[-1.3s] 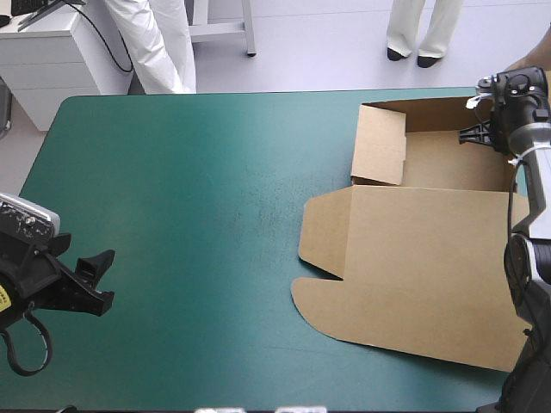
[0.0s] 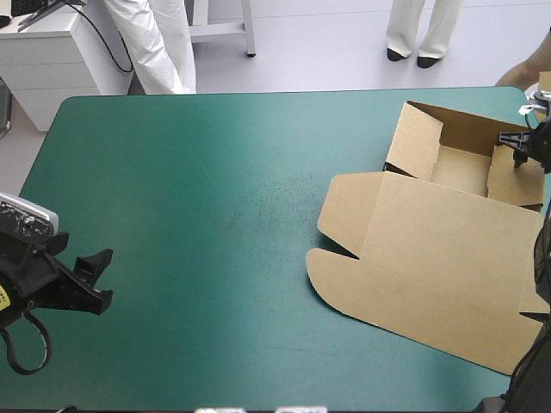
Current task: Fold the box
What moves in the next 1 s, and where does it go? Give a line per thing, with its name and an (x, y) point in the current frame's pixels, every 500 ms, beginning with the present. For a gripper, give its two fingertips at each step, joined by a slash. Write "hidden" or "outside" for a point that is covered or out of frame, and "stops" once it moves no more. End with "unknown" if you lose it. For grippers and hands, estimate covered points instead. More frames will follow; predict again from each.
right gripper: (516, 166)/(544, 170) (529, 141)/(549, 145) (502, 100)/(529, 109)

